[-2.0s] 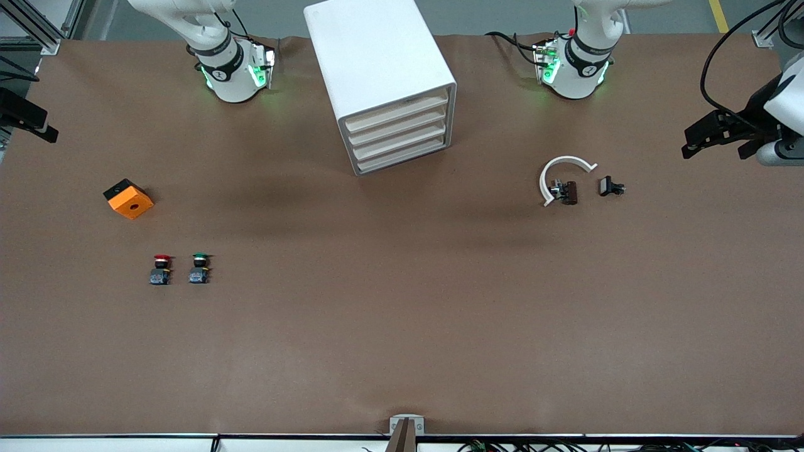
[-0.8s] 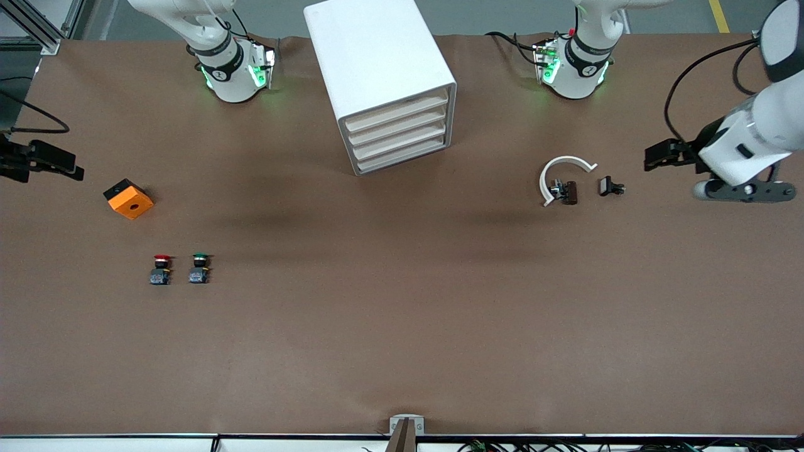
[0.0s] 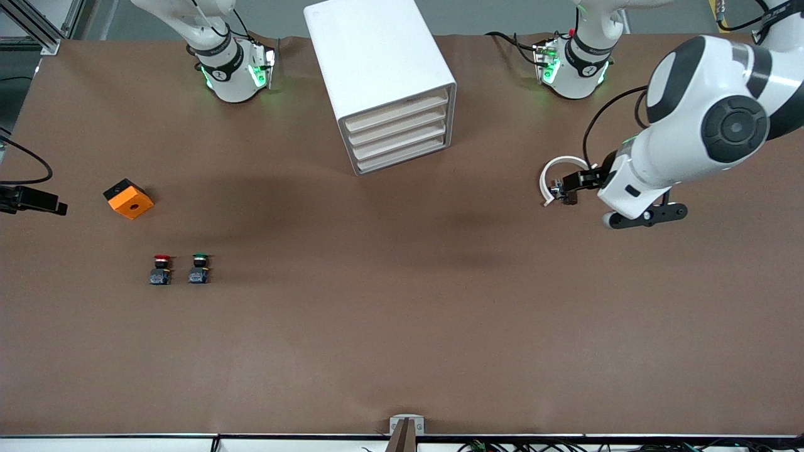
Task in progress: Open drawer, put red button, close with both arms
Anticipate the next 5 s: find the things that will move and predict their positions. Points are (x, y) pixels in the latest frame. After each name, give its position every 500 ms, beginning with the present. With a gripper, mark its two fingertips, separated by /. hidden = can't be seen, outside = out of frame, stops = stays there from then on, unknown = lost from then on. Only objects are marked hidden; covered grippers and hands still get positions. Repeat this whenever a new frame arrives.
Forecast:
red push button: (161, 270) (161, 270) (161, 270) (161, 270) (161, 270) (161, 270) (161, 270) (161, 270) (161, 270) (161, 270) (187, 267)
robot's left gripper: (569, 187)/(612, 180) (536, 203)/(574, 187) (506, 217)/(537, 192) (480, 224)/(500, 190) (465, 217)/(479, 182) (455, 197)/(466, 163) (445, 176)/(452, 147) (439, 170)/(442, 147) (433, 149)/(433, 136) (429, 132)/(429, 120) (424, 124)/(424, 112)
robot's right gripper: (16, 210)/(62, 211) (41, 238)/(82, 241) (88, 268)/(125, 270) (112, 278)/(147, 280) (129, 279)/(162, 280) (142, 283)/(174, 283) (144, 280)/(176, 281) (147, 278)/(176, 279) (155, 279)/(169, 279) (151, 279)/(165, 280) (177, 274)/(191, 278)

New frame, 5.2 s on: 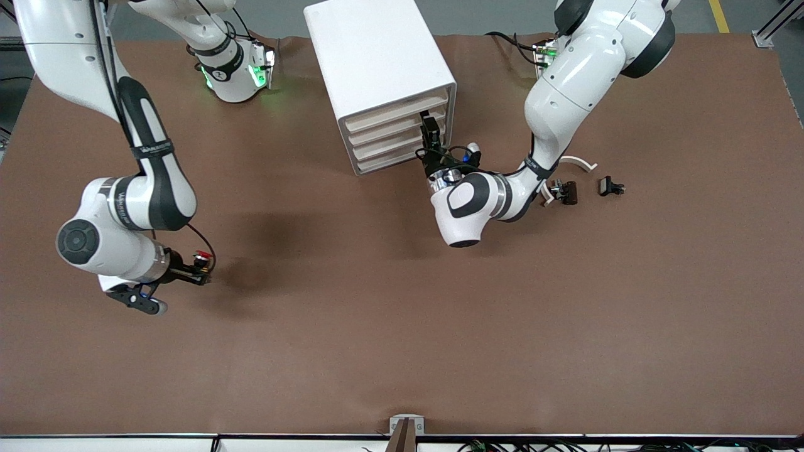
red push button: (200, 266) (218, 264) (237, 263) (261, 254) (305, 231) (359, 198) (387, 180) (408, 166) (430, 151) stops
white cabinet drawer: (384, 89) (385, 91) (386, 93) (391, 105) (397, 121) (402, 133) (404, 137) stops
robot's left gripper: (422, 121)/(422, 110) (421, 113)/(421, 110) (422, 115)/(422, 113) (429, 128)/(429, 126) (436, 145)/(436, 143) (442, 160)/(442, 157) (444, 165)/(445, 159) (446, 174)/(448, 155) (453, 189)/(459, 164) (460, 202)/(475, 172) (468, 225)/(489, 196)
robot's right gripper: (191, 273)/(204, 279) (217, 270)/(230, 277) (228, 268)/(241, 276) (247, 263)/(259, 271) (294, 235)/(306, 245) (350, 201)/(362, 211) (395, 159)/(407, 169) (410, 140)/(421, 151) (420, 145)/(430, 155) stops

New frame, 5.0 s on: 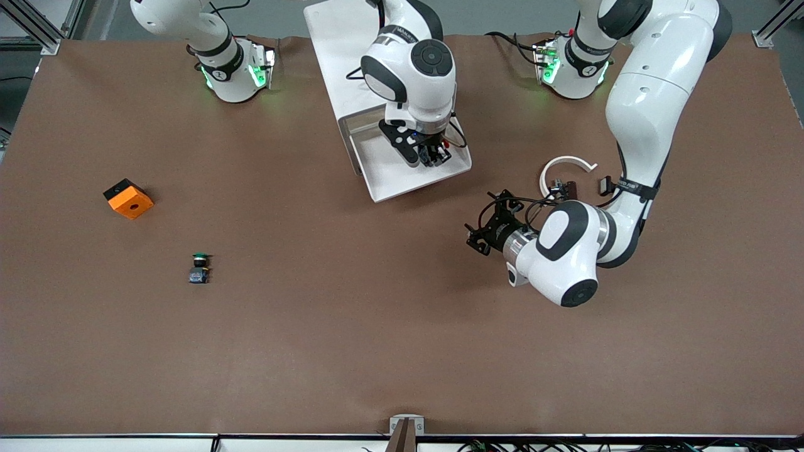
white cabinet drawer: (406, 142) (406, 142) (406, 142) (406, 142) (406, 142) (406, 142) (406, 142) (406, 142) (406, 141) (405, 140) (399, 126)
robot's left gripper: (468, 224)/(488, 195) (470, 244)/(495, 217) (463, 260)/(488, 233) (462, 266)/(491, 243) (444, 257)/(476, 240) (419, 235)/(453, 222) (410, 217)/(444, 205) (405, 203)/(439, 193) (403, 202)/(438, 198) (395, 199)/(430, 195) (388, 185)/(422, 179)
robot's right gripper: (423, 149)/(433, 160) (420, 144)/(439, 165) (397, 159)/(424, 185) (300, 190)/(337, 210) (117, 202)/(162, 211) (47, 197)/(98, 200) (40, 195)/(93, 199) (6, 162)/(62, 165) (12, 145)/(63, 148) (14, 138)/(66, 140) outside/(52, 140)

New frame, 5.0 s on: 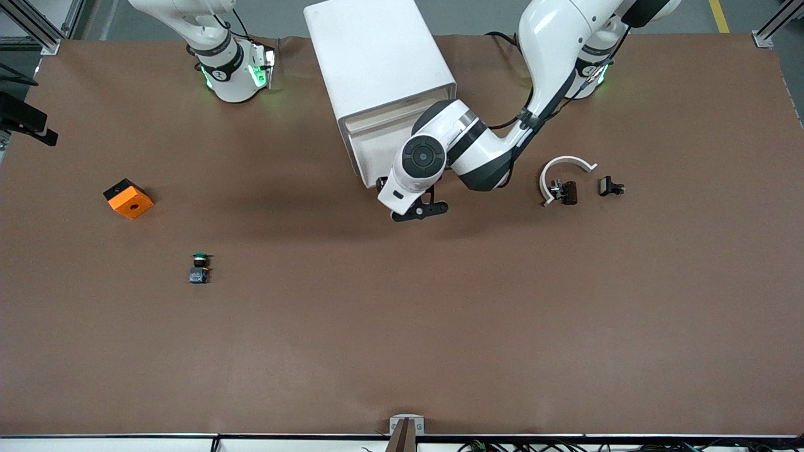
white cabinet drawer: (400, 127) (391, 106) (386, 93) stops
robot's left gripper: (389, 186)/(423, 180) (381, 166)/(413, 157) (375, 154)/(405, 141) (376, 151)/(404, 133) (378, 154)/(405, 136) (399, 191)/(430, 176) (462, 224)/(499, 216) (525, 223)/(568, 217) (573, 213)/(618, 210) (607, 187)/(653, 186) (638, 163)/(685, 162)
robot's right gripper: outside/(52, 140) (1, 132)/(55, 131) (2, 130)/(56, 129) outside/(51, 128) stops

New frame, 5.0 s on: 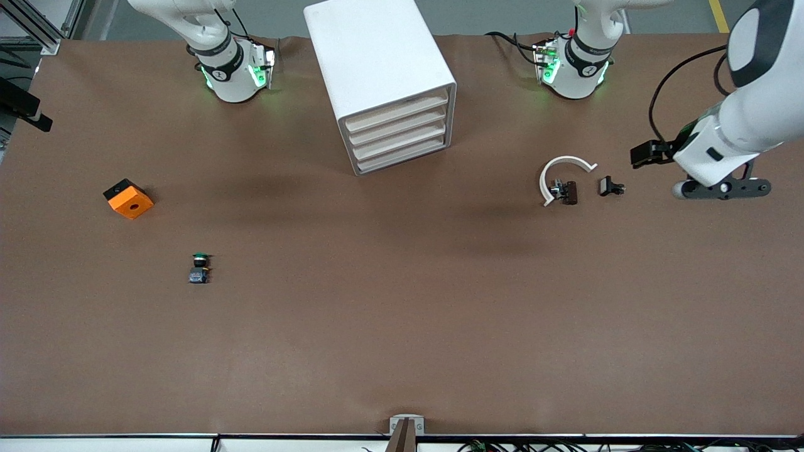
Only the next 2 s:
robot's left gripper: (635, 165)/(682, 163) (650, 151)/(696, 149) (677, 148)/(727, 145) (689, 141)/(742, 139) (687, 142)/(740, 139)

